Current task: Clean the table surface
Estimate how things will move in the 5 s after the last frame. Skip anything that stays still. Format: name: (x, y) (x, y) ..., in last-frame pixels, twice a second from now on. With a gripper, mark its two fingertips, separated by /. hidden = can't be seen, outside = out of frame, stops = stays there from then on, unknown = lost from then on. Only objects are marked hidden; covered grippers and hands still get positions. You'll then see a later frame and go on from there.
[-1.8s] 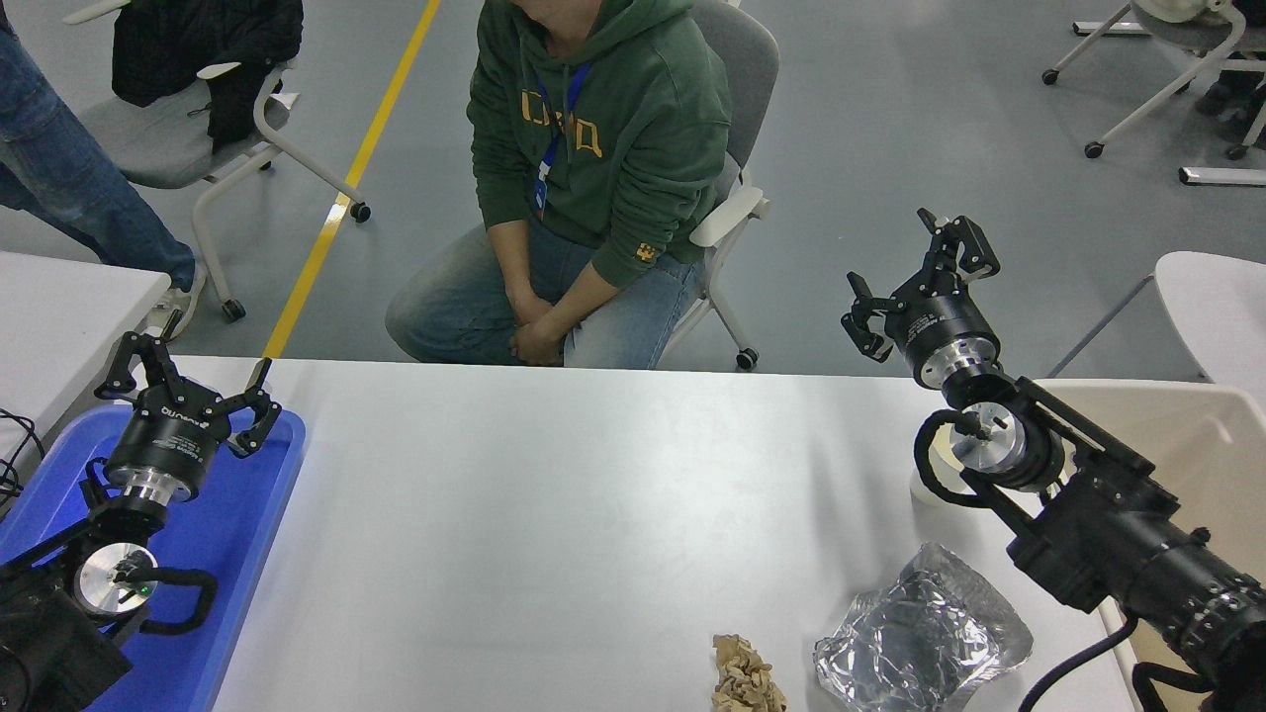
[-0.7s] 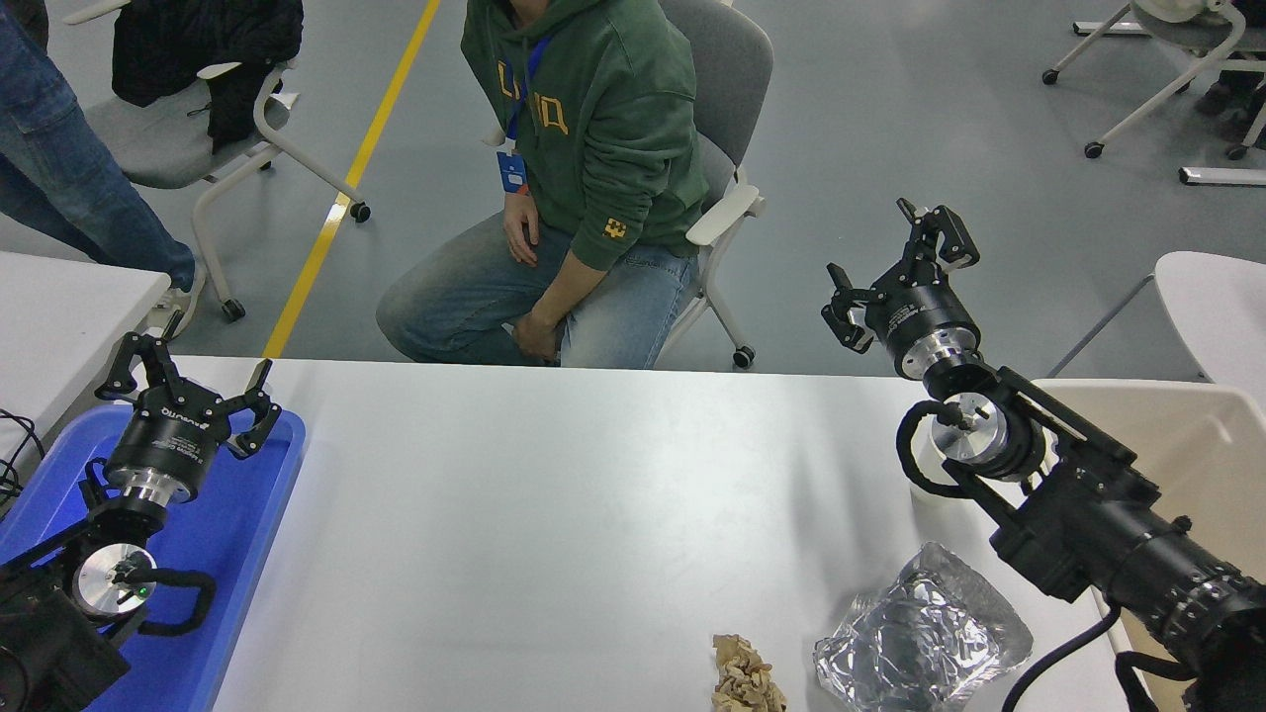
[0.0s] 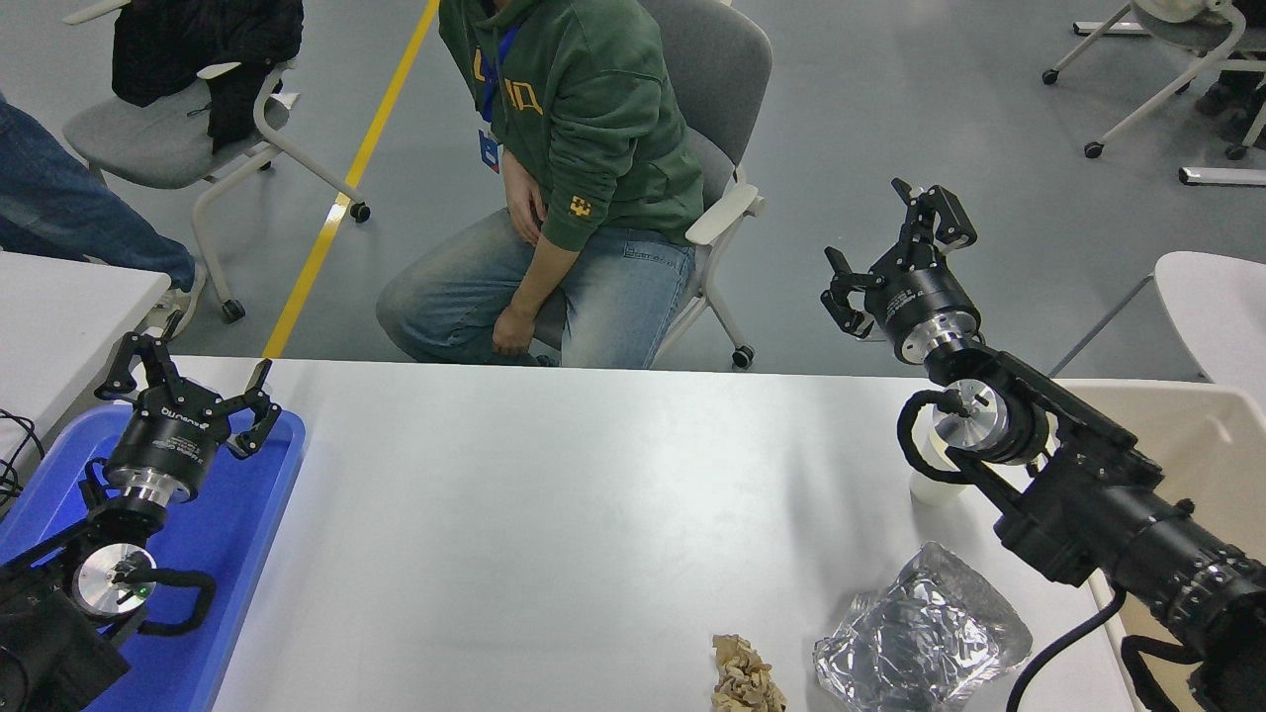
robot's right gripper: (900, 175)/(838, 239) (840, 219)/(806, 288) (846, 266)/(860, 327) (926, 314)/(969, 359) (963, 400)/(1023, 430) (919, 441)/(982, 460) (925, 441)/(989, 461) (921, 413)/(982, 439) (947, 429)/(1010, 456) (970, 442)/(1030, 466) (945, 453)/(977, 464)

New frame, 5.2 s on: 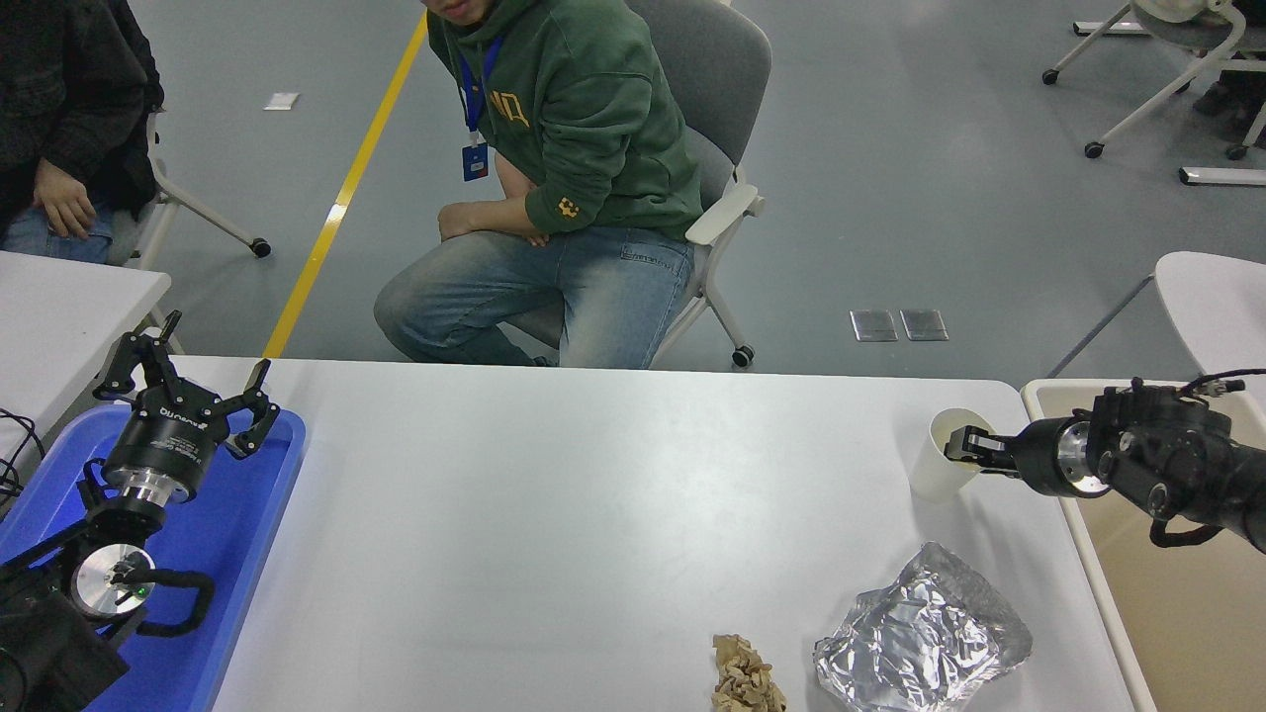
white paper cup: (952, 455) (945, 440) (951, 424) (975, 386) (998, 345) (1010, 328) (1026, 315) (1068, 321) (1089, 335) (1146, 359) (1212, 392)
robot's right gripper: (956, 458)/(956, 458) (955, 446)/(955, 446) (957, 434)/(957, 434) (985, 405)/(985, 405) (1009, 352)/(1009, 352) (1015, 338)/(1015, 338) (1031, 327)/(1031, 327) (1076, 331)/(1076, 331) (1081, 342)/(1081, 342) (1179, 360)/(1179, 360) (1249, 403)/(1249, 403)

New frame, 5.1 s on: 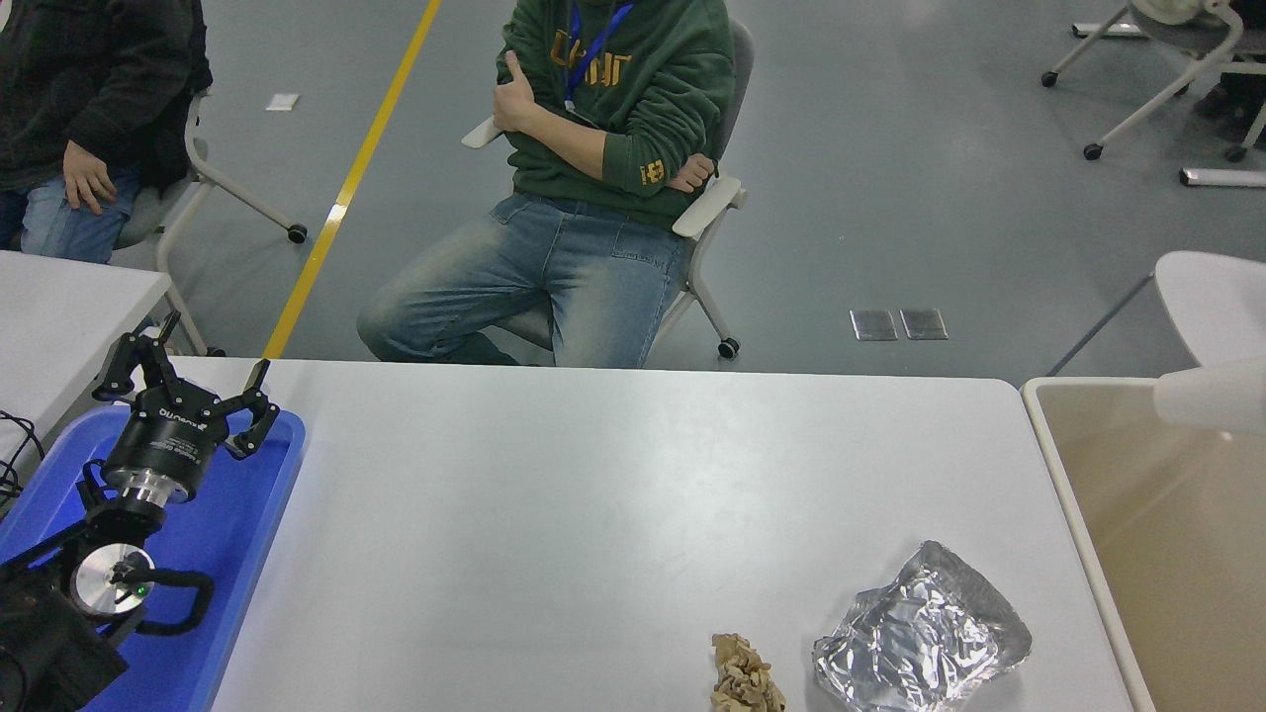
white paper cup: (1222, 398) (1215, 439) (1218, 470) (1200, 500) (1185, 514) (1181, 514) hidden hidden hidden hidden hidden
robot's right gripper: (1253, 409)/(1253, 409) (1240, 447)/(1240, 447) (1243, 483)/(1243, 483) (1211, 518)/(1211, 518) (1197, 532)/(1197, 532) (1182, 493)/(1232, 564) (1182, 481)/(1228, 553) (1186, 458)/(1224, 530) (1098, 384)/(1136, 448) (996, 370)/(1036, 427) (982, 401)/(1031, 445)

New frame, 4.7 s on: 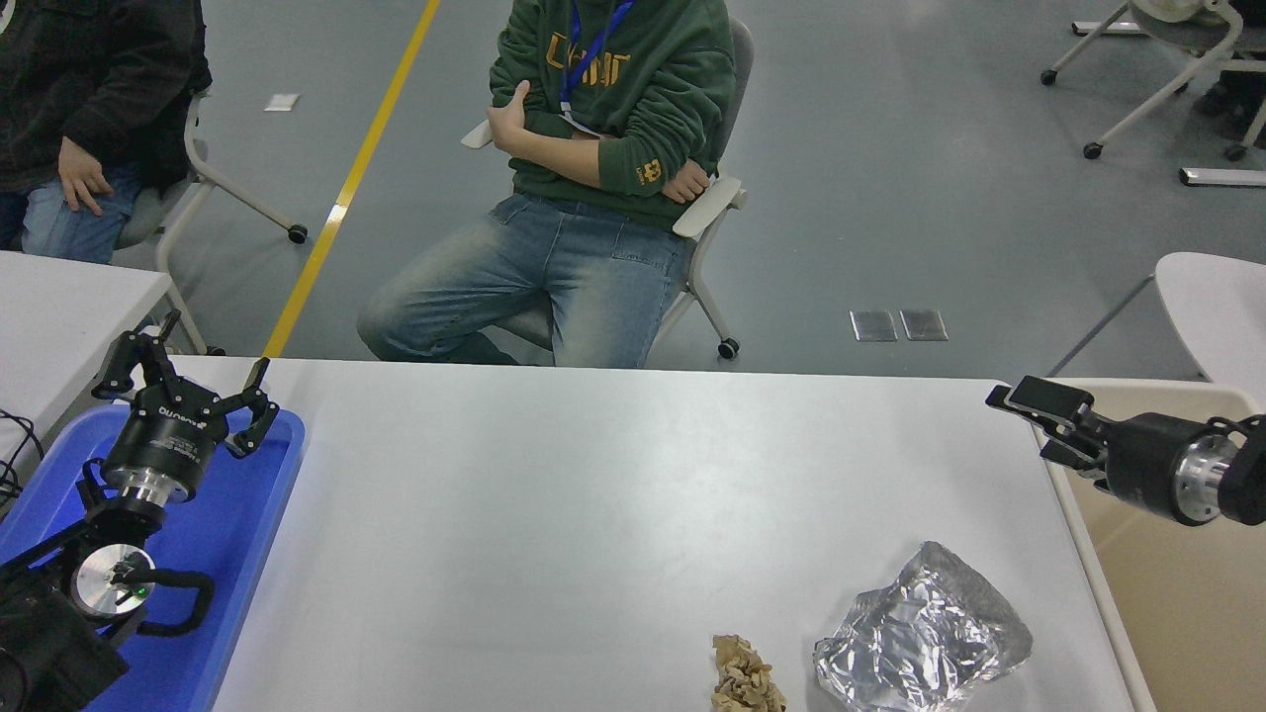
robot's right gripper: (986, 388)/(1032, 438) (975, 370)/(1018, 416) (950, 276)/(974, 334) (915, 262)/(917, 326) (898, 255)/(866, 321) (869, 240)/(820, 303) (877, 257)/(829, 319) (880, 268)/(837, 331) (901, 303)/(894, 367) (952, 387)/(977, 439) (1027, 534)/(1077, 574)

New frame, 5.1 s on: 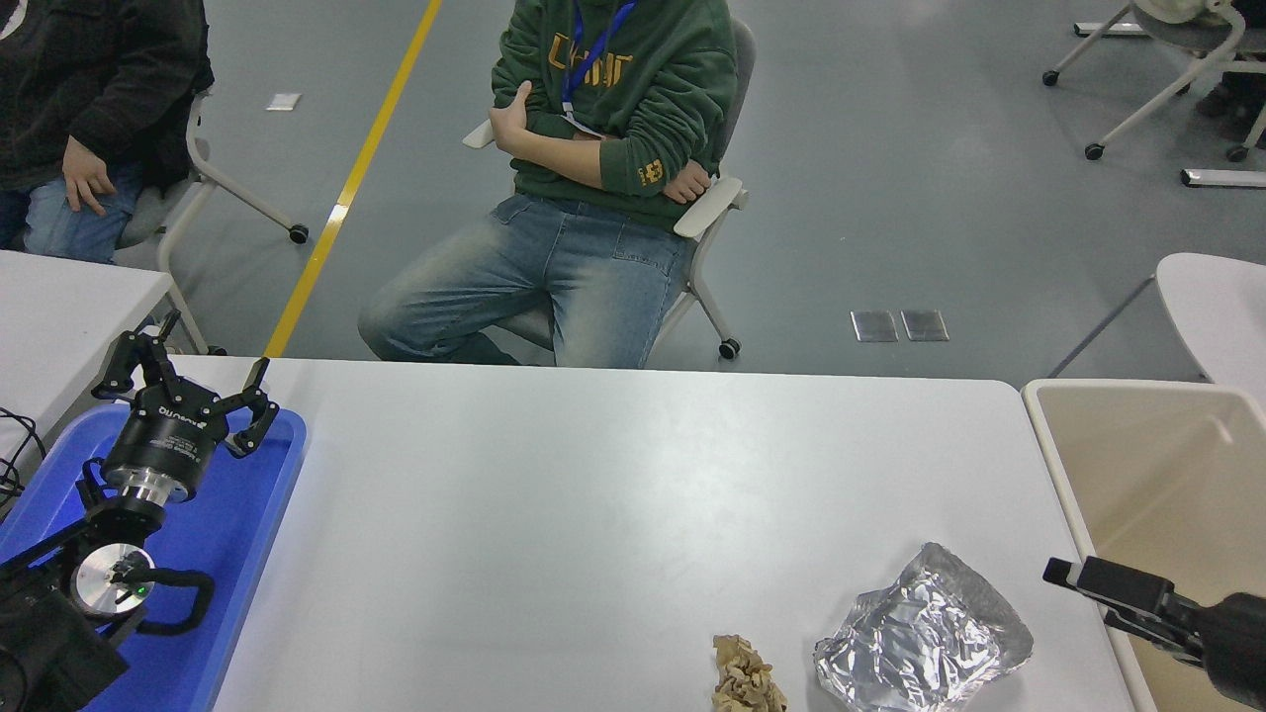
crumpled aluminum foil: (922, 635) (922, 635) (922, 635) (922, 635) (922, 635) (922, 635) (926, 642) (937, 656) (970, 638) (1113, 573) (1205, 508)
robot's right gripper: (1037, 559)/(1090, 598) (1035, 645)/(1103, 690) (959, 671)/outside (917, 657)/outside (915, 649)/(974, 700) (916, 660)/(968, 700) (940, 688)/(940, 688) (960, 706)/(960, 706) (998, 682)/(998, 682) (1121, 600)/(1121, 600) (1239, 533)/(1239, 533)

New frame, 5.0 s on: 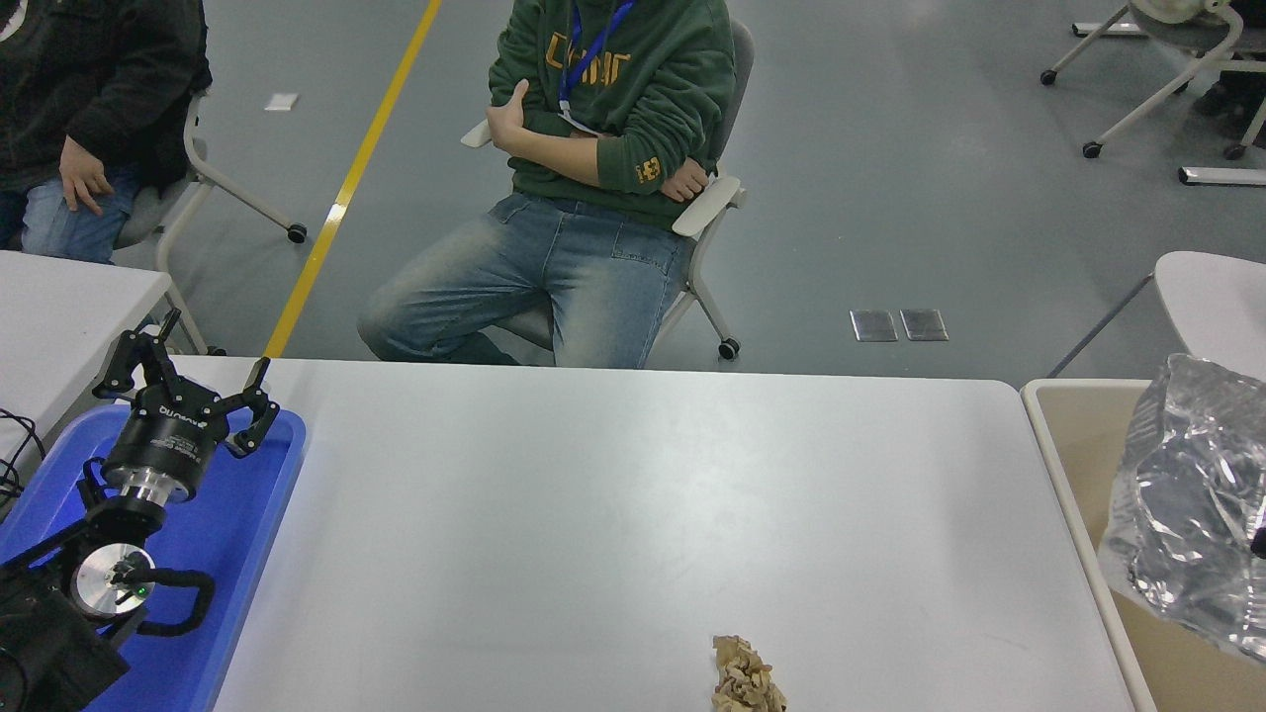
crumpled aluminum foil: (1207, 506) (1234, 487) (1236, 458) (1230, 463) (1213, 475) (1181, 493) (1170, 501) hidden hidden hidden hidden
robot's right gripper: (1241, 533)/(1241, 533) outside outside outside outside (1226, 521)/(1226, 521) (1197, 533)/(1197, 533) (1181, 492)/(1227, 565) (1177, 472)/(1220, 545) (1127, 443)/(1161, 516) (1013, 363)/(1027, 437)

